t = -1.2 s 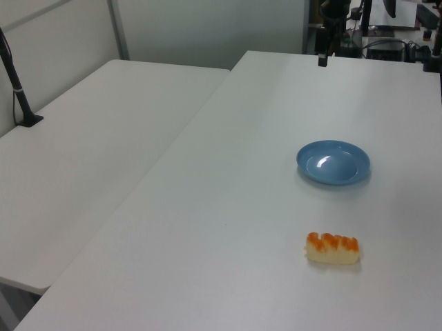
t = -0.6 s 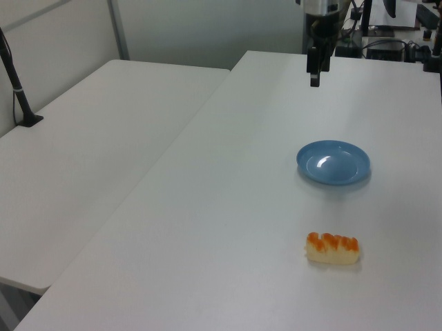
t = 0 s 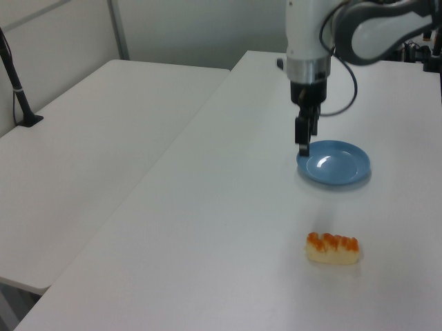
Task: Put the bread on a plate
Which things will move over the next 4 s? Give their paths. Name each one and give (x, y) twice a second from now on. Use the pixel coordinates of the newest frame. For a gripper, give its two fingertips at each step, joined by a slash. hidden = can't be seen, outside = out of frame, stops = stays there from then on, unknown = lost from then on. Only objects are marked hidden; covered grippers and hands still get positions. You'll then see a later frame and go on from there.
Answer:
bread roll: (332, 249) (332, 249) (333, 248) (337, 246) (335, 236) (327, 177) (329, 133) (331, 142) (330, 148)
gripper: (313, 135)/(305, 154) (319, 200)/(315, 225) (328, 239)/(325, 269) (335, 248)/(336, 272) (335, 250)/(335, 266) (325, 175)/(324, 188) (327, 129)/(325, 139) (336, 133)/(333, 147) (335, 77)/(326, 94)

